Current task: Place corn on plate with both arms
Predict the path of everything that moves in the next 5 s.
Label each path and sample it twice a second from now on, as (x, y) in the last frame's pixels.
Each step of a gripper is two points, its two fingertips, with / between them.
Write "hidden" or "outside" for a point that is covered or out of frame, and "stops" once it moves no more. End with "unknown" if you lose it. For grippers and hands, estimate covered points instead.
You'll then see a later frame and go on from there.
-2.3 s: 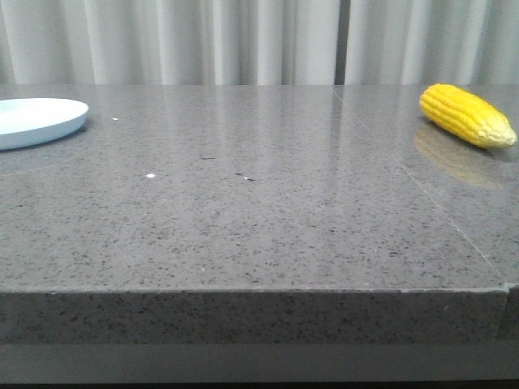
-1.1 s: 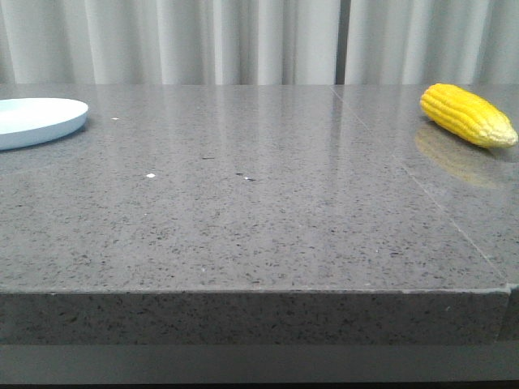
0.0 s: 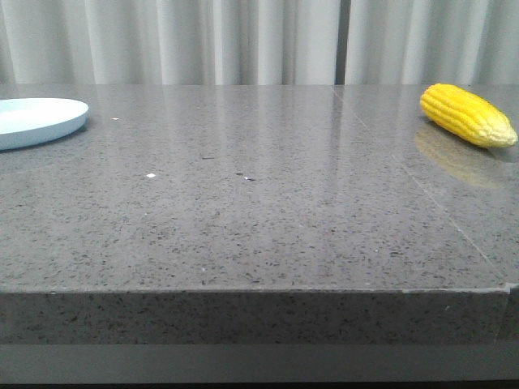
light blue plate: (8, 123) (8, 123) (8, 123) (8, 123) (8, 123) (8, 123) (12, 122) (82, 128) (156, 133) (230, 139) (236, 143)
robot's left gripper: outside outside outside outside outside outside outside outside (122, 44)/(123, 43) (176, 82)/(178, 82) (153, 45)/(191, 40)

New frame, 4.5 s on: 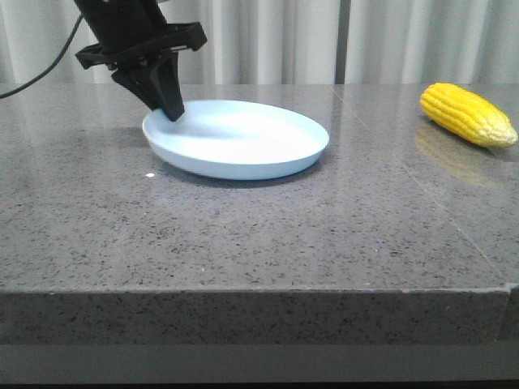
yellow corn cob: (468, 116) (468, 116) (468, 116) (468, 116) (468, 116) (468, 116) (468, 116) (470, 117) (471, 107) (373, 8) (275, 48)
robot's left gripper: (175, 84)/(179, 84) (149, 35)/(188, 30) outside outside outside stops
robot's right gripper: outside outside outside outside outside outside (458, 65)/(517, 62) (441, 122)/(490, 119) (451, 116)/(486, 114) (343, 3)/(379, 3) (252, 56)/(289, 61)

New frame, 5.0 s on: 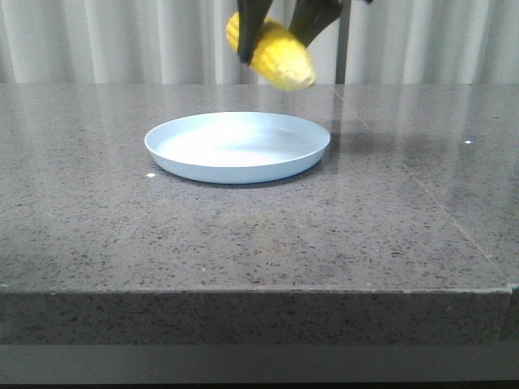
yellow corn cob: (270, 50) (241, 114) (232, 118) stops
robot's right gripper: (249, 60)/(287, 64) (220, 113)/(263, 120) (216, 48)/(274, 58) outside outside outside outside outside outside outside outside

